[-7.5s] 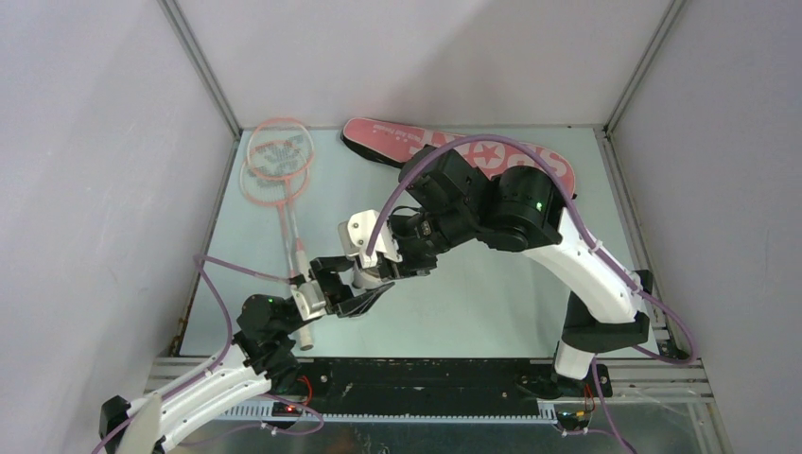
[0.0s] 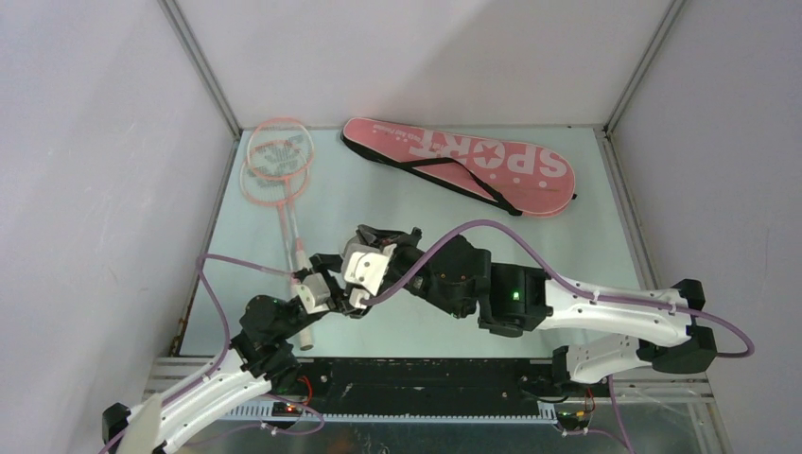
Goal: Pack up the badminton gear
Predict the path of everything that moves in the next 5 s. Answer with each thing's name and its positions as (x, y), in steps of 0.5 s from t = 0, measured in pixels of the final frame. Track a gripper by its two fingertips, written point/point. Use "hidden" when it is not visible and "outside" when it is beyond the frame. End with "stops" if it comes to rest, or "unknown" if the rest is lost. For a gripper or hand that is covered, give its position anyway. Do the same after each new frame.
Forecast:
robot's right gripper: (359, 228)/(359, 228) (365, 233)/(365, 232) (368, 233)/(368, 232) (372, 238)/(375, 226) (367, 237)/(373, 217) (351, 234)/(364, 200) (340, 243)/(348, 214) (346, 243)/(355, 217) (336, 236)/(344, 214) (329, 230)/(338, 210) (333, 231)/(346, 205)

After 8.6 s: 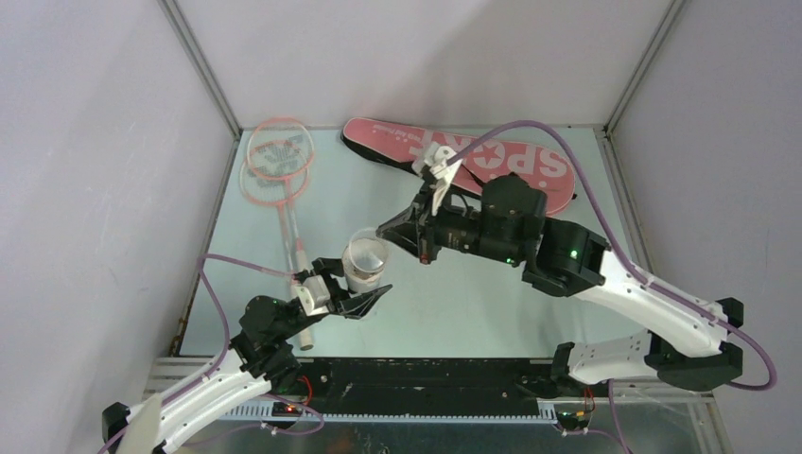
robot's right gripper: (378, 228)/(378, 228) (371, 234)/(371, 234) (370, 237)/(370, 237) (366, 242)/(376, 225) (358, 241)/(373, 215) (357, 247)/(368, 226) (356, 252)/(364, 231) (353, 256)/(357, 239) (361, 252)/(365, 234) (362, 243)/(364, 232) (364, 242)/(364, 242)

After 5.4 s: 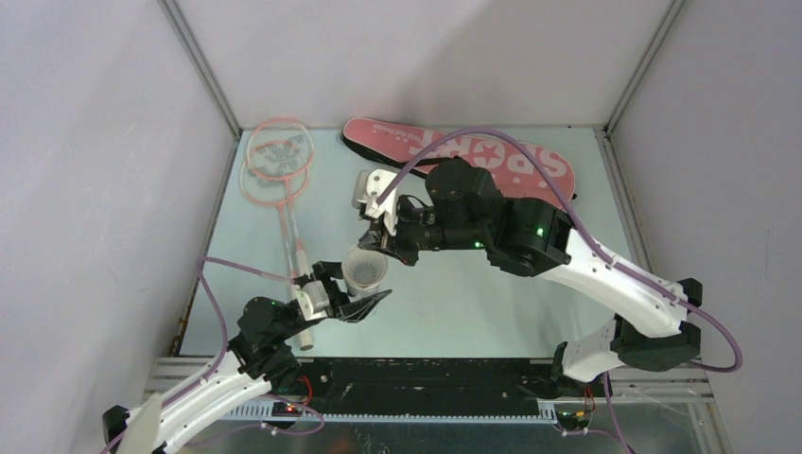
robot's right gripper: (359, 244)/(359, 244) (358, 247)/(359, 242) (356, 246)/(361, 223) (356, 245)/(362, 219) (351, 258)/(354, 232) (353, 265)/(355, 239) (369, 250)/(371, 227) (368, 246)/(369, 239) (368, 247)/(368, 247) (364, 244)/(364, 243) (358, 255)/(364, 231)

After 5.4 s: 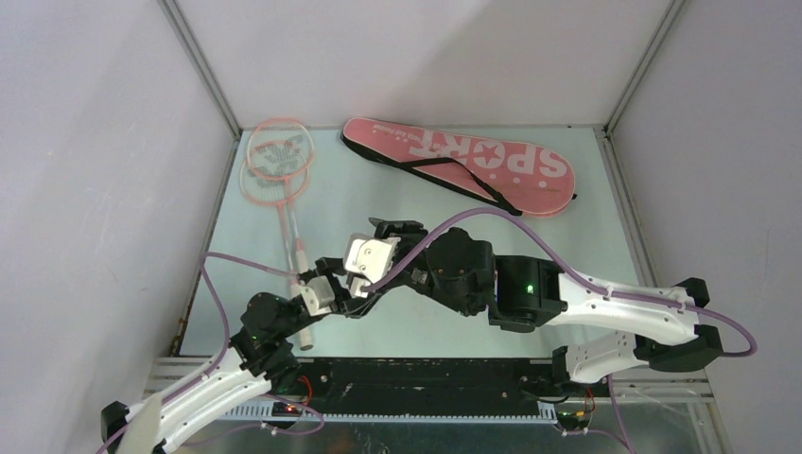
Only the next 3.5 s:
robot's right gripper: (362, 243)/(370, 218) (366, 231)/(379, 201) (363, 242)/(374, 208) (352, 256)/(357, 229) (347, 258)/(349, 234) (355, 249)/(356, 239) (366, 248)/(371, 224) (362, 274)/(364, 249)

